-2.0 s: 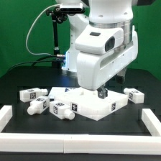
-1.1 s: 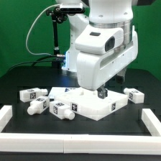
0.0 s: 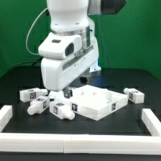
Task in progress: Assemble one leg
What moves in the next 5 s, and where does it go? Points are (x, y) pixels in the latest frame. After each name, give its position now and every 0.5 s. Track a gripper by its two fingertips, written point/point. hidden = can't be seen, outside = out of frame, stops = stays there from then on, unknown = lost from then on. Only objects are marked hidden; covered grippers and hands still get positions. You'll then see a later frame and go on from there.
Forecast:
white square tabletop: (92, 102) (92, 102) (92, 102) (93, 102) (94, 101) (102, 99) (109, 101) (112, 106) (113, 115) (115, 120) (116, 123)
white table leg: (62, 110) (62, 110) (59, 109) (58, 110) (52, 113) stops
gripper: (70, 96)/(83, 84) (74, 105)/(85, 95) (80, 115)/(91, 105) (83, 112)/(88, 108) (82, 109)/(83, 108) (79, 108)/(81, 107) (79, 107)/(81, 106) (80, 111)/(82, 111) (78, 120)/(80, 120) (79, 126)/(82, 126) (76, 128)/(86, 127)

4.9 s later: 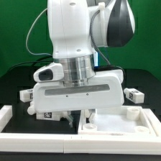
white table leg: (134, 95) (134, 95) (134, 95) (134, 95) (134, 95) (134, 95) (134, 95) (135, 92) (135, 88) (136, 83) (137, 73)
gripper: (78, 127)/(83, 127) (77, 115)/(103, 113) (106, 94)/(133, 92) (125, 84)/(150, 84) (126, 82)/(150, 84) (135, 83)/(157, 82) (131, 88)/(152, 87) (130, 93)/(151, 93) (131, 96)/(148, 96) (135, 89)/(144, 89) (134, 68)/(145, 67)

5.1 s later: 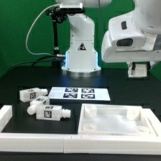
white table leg: (137, 70) (141, 72) (151, 70) (148, 94) (143, 98) (147, 104) (148, 108) (146, 110) (142, 115) (143, 116) (143, 116)
gripper: (134, 67)/(146, 67) (138, 68)/(150, 68) (147, 60)/(160, 58) (143, 77)/(157, 76) (137, 83)/(151, 82) (137, 89)/(151, 88) (141, 96)/(155, 94) (141, 95)/(154, 93) (136, 100)/(149, 99) (137, 104)/(150, 103) (133, 108)/outside

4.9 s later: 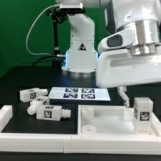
white square tabletop: (114, 124) (114, 124) (115, 124) (119, 124) stops
white table leg: (143, 116) (142, 116) (142, 116) (145, 116) (147, 117) stops
gripper: (134, 107)/(160, 104) (126, 111)/(157, 106) (133, 110)/(150, 108) (141, 108)/(153, 110) (146, 108)/(155, 111) (138, 107)/outside (137, 111)/outside (144, 110)/(159, 110) (147, 109)/(158, 112) (147, 108)/(158, 111) (135, 108)/outside

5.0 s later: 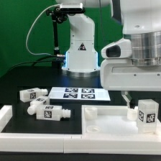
gripper: (135, 108)/outside (137, 112)/outside (143, 110)/(158, 110) (144, 109)/(154, 112) (142, 109)/(154, 112) (133, 109)/outside (136, 111)/outside (142, 110)/(156, 110) (143, 109)/(155, 112) (144, 107)/(156, 113) (136, 108)/outside

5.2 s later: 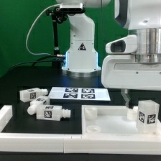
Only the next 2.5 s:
white square tabletop: (119, 124) (118, 124) (116, 124) (112, 123) (107, 122) (106, 121)
white table leg: (148, 119) (147, 119) (143, 118) (137, 118) (131, 117) (129, 117)
gripper: (135, 108)/outside (134, 112)/(159, 111) (140, 111)/(154, 112) (131, 109)/(144, 112) (126, 109)/(138, 113) (120, 107)/(144, 115)

